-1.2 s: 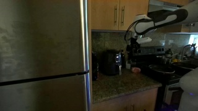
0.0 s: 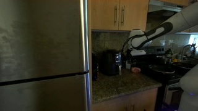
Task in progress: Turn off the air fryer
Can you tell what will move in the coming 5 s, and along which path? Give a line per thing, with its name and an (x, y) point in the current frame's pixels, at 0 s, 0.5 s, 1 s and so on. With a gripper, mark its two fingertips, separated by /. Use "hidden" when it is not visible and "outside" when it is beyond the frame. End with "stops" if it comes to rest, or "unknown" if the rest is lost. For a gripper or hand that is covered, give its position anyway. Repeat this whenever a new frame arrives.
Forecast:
black robot gripper: (123, 66)/(126, 64) (122, 63)/(124, 62) (122, 60)/(123, 59) (118, 60)/(119, 60) (117, 60)/(118, 59) (116, 59)/(117, 59) stops

